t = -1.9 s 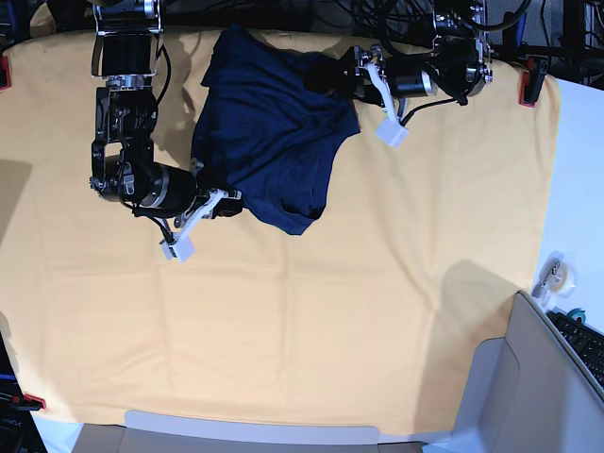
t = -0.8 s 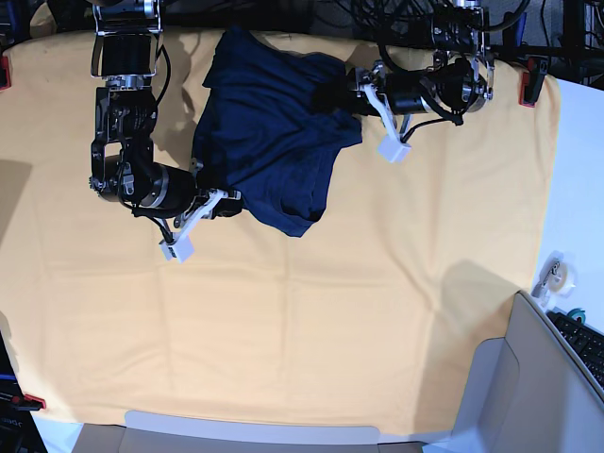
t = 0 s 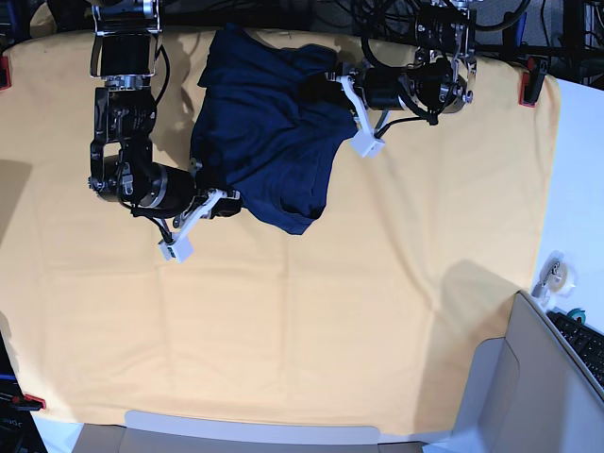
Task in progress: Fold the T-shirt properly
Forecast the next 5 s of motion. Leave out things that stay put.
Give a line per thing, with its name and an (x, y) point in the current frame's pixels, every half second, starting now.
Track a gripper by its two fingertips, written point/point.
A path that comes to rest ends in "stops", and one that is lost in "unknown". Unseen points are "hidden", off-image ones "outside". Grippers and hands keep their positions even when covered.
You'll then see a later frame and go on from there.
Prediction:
navy blue T-shirt: (267, 126) (294, 146) (290, 143) (285, 141) (280, 138) stops
robot's left gripper: (311, 82)/(310, 81) (366, 119)/(365, 118) (341, 136)/(340, 135) (324, 165)/(323, 164) (319, 170)/(317, 169) (323, 179)/(322, 178) (333, 206)/(321, 196) (343, 207)/(330, 197) (387, 230)/(373, 222) (328, 165)/(327, 164) (300, 123)/(300, 122)
robot's right gripper: (240, 197)/(238, 196) (237, 197)/(235, 198) (240, 156)/(238, 156) (242, 127)/(239, 128) (224, 114)/(222, 114) (224, 115)/(221, 115) (225, 131)/(209, 130) (210, 140)/(194, 139) (186, 157)/(170, 156) (178, 172)/(177, 172) (210, 136)/(210, 136)

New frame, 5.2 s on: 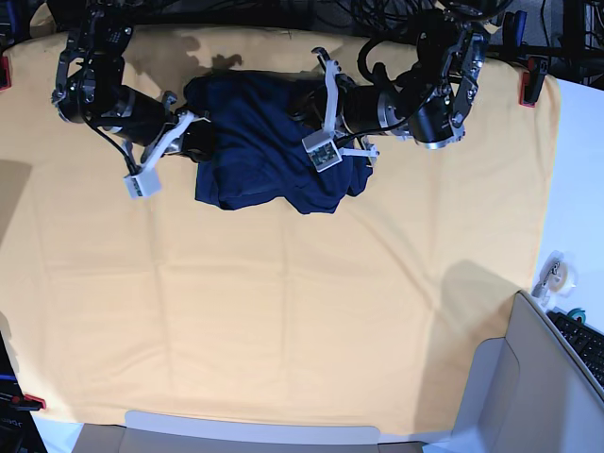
robot's left gripper: (291, 108)/(291, 107) (313, 95)/(312, 94) (314, 90)/(314, 89) (314, 91)/(314, 90) (314, 91)/(313, 90) (314, 90)/(313, 89) (313, 102)/(313, 101) (362, 140)/(361, 139) (437, 103)/(437, 103) (498, 66)/(497, 65) (492, 32)/(491, 32)
robot's right gripper: (225, 144)/(225, 144) (228, 159)/(227, 159) (210, 190)/(210, 190) (206, 157)/(206, 157) (237, 159)/(237, 159) (199, 181)/(199, 181) (195, 211)/(195, 211) (149, 214)/(148, 214) (146, 99)/(146, 99) (157, 43)/(156, 43) outside

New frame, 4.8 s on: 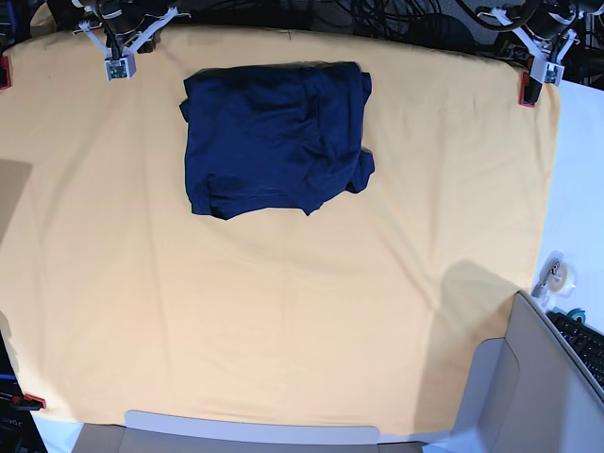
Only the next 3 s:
robot's left gripper: (497, 45)/(496, 44) (487, 19)/(486, 19) (483, 9)/(482, 9) (459, 3)/(458, 3) outside outside outside
robot's right gripper: (158, 28)/(158, 28) outside outside (136, 13)/(135, 13) outside outside outside

